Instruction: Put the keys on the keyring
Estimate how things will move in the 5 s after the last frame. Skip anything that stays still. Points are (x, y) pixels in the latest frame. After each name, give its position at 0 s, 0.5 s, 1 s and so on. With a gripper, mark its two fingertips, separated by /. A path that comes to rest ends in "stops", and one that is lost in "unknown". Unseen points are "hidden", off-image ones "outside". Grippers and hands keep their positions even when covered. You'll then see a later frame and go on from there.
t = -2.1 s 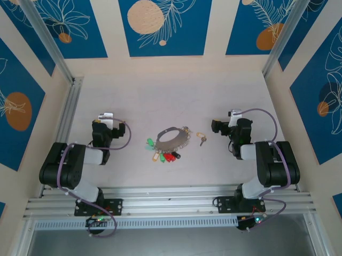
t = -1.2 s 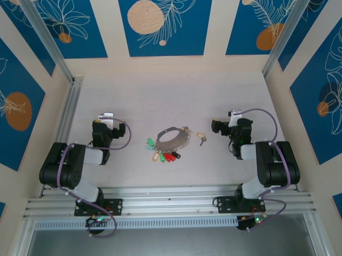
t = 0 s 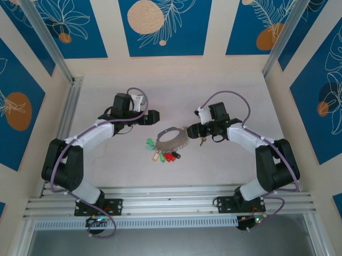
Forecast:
robot's left gripper: (148, 116)/(160, 116) (151, 117)/(162, 116) (152, 115)/(163, 114) (151, 114)/(162, 112) (153, 116)/(162, 115) (178, 123)/(183, 125) (184, 126)/(188, 128) (183, 131)/(187, 133) stops
robot's right gripper: (188, 132)/(197, 129) (183, 125)/(191, 124) (181, 131)/(188, 130) (174, 140)/(181, 139) (186, 114)/(194, 113) (201, 119)/(212, 121) (204, 119)/(215, 121) (207, 118)/(217, 121) stops

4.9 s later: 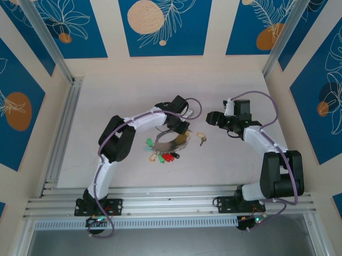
metal keyring with colored tags: (167, 143) (166, 145) (175, 141) (160, 155) (171, 152) (162, 156) (162, 157) (167, 152) (165, 154) (165, 155) (158, 156)
robot's left gripper: (185, 131)/(185, 131) (183, 130)/(183, 130) (173, 128)/(173, 128) (164, 135)/(164, 135) (162, 139)/(162, 139) stops
robot's right gripper: (208, 118)/(218, 120) (207, 118)/(217, 120) (191, 127)/(197, 121) (177, 143)/(177, 134) (170, 143)/(170, 140) (166, 142)/(166, 141) (164, 146)/(164, 146) (165, 147)/(165, 147) (169, 151)/(168, 137) (164, 146)/(164, 139) (163, 141)/(163, 141)

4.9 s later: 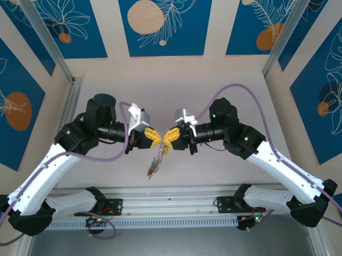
metal keyring with colored tags: (157, 157) (160, 152) (163, 147) (165, 144) (167, 151) (164, 151) (161, 150) (161, 154) (158, 153) (160, 151) (157, 147)
robot's left gripper: (160, 140)/(160, 140) (159, 135)/(159, 148) (157, 136)/(157, 145) (161, 132)/(161, 137) (161, 133)/(161, 133) (161, 136)/(161, 137) (158, 137)/(158, 137) (158, 146)/(158, 147) (156, 144)/(156, 144) (154, 137)/(154, 137) (154, 136)/(154, 136)
robot's right gripper: (163, 142)/(163, 140) (165, 143)/(165, 143) (166, 140)/(166, 140) (163, 131)/(163, 131) (164, 130)/(164, 130) (170, 132)/(171, 122) (170, 138)/(172, 128) (192, 115)/(200, 112) (202, 131)/(208, 133) (201, 137)/(207, 137) (203, 136)/(207, 137)

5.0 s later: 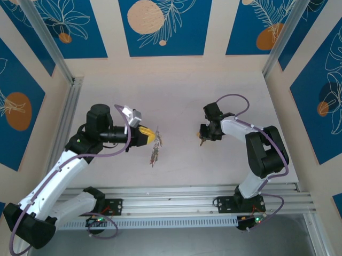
key with yellow tag: (202, 138) (202, 138) (201, 138) (192, 133) (178, 140) (169, 138) (162, 137) (159, 137) (158, 137) stops
robot's left gripper: (154, 135)/(154, 136) (154, 134)/(154, 135) (154, 135)/(154, 135) (154, 134)/(154, 134) (150, 129)/(150, 129) (152, 132)/(152, 132) (154, 135)/(154, 135) stops
robot's right gripper: (203, 136)/(207, 137) (204, 139)/(207, 139) (205, 139)/(205, 139) (196, 134)/(196, 134) (180, 137)/(180, 137) (169, 136)/(169, 136) (161, 136)/(161, 136) (158, 135)/(158, 135) (158, 134)/(158, 134) stops

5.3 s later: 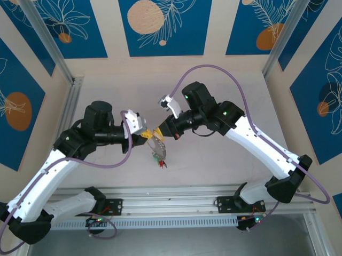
metal keyring with colored tags: (158, 149) (158, 148) (158, 147) (156, 148) (159, 152) (158, 155) (157, 161) (160, 159) (161, 145) (161, 140) (159, 140)
key with yellow tag: (157, 134) (157, 134) (157, 135) (157, 136) (160, 141) (159, 144) (158, 149) (161, 149) (163, 135) (161, 127) (173, 144)
robot's left gripper: (152, 136)/(152, 136) (152, 136)/(152, 136) (152, 134)/(153, 134) (153, 135)/(153, 135) (154, 139)/(154, 140) (154, 141)/(154, 142) (151, 149)/(151, 150) (156, 148)/(156, 148) (159, 130)/(159, 131) (155, 122)/(155, 122) (155, 124)/(155, 124)
robot's right gripper: (158, 130)/(158, 130) (158, 130)/(158, 130) (160, 130)/(160, 130) (165, 131)/(171, 125) (165, 139)/(167, 132) (168, 136)/(171, 128) (166, 146)/(164, 135) (165, 140)/(163, 132) (171, 125)/(169, 118) (170, 116)/(168, 110) (170, 119)/(167, 112)

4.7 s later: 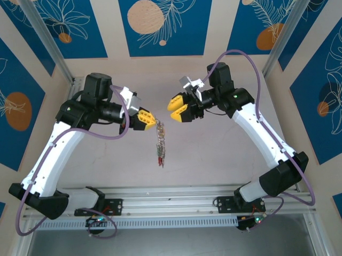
metal keyring with colored tags: (161, 142) (158, 138) (158, 134) (156, 132) (151, 131) (150, 131) (152, 130) (151, 131) (148, 131) (149, 130) (154, 130)
key with yellow tag: (161, 128) (181, 155) (190, 162) (190, 162) (190, 161) (191, 159) (192, 158) (192, 158) (189, 155) (181, 147) (172, 143)
robot's left gripper: (155, 123)/(155, 123) (155, 122)/(155, 122) (150, 119)/(150, 120) (147, 118)/(147, 118) (146, 116)/(146, 116) (146, 116)/(146, 116) (146, 115)/(146, 115) (146, 115)/(146, 116) (146, 115)/(146, 115) (146, 115)/(146, 115) (150, 116)/(150, 117)
robot's right gripper: (170, 117)/(167, 110) (171, 118)/(168, 112) (182, 128)/(186, 128) (181, 155)/(186, 155) (184, 162)/(189, 162) (186, 159)/(191, 159) (189, 157)/(194, 156) (188, 156)/(192, 155) (190, 156)/(190, 156) (183, 152)/(183, 152) (170, 141)/(170, 140)

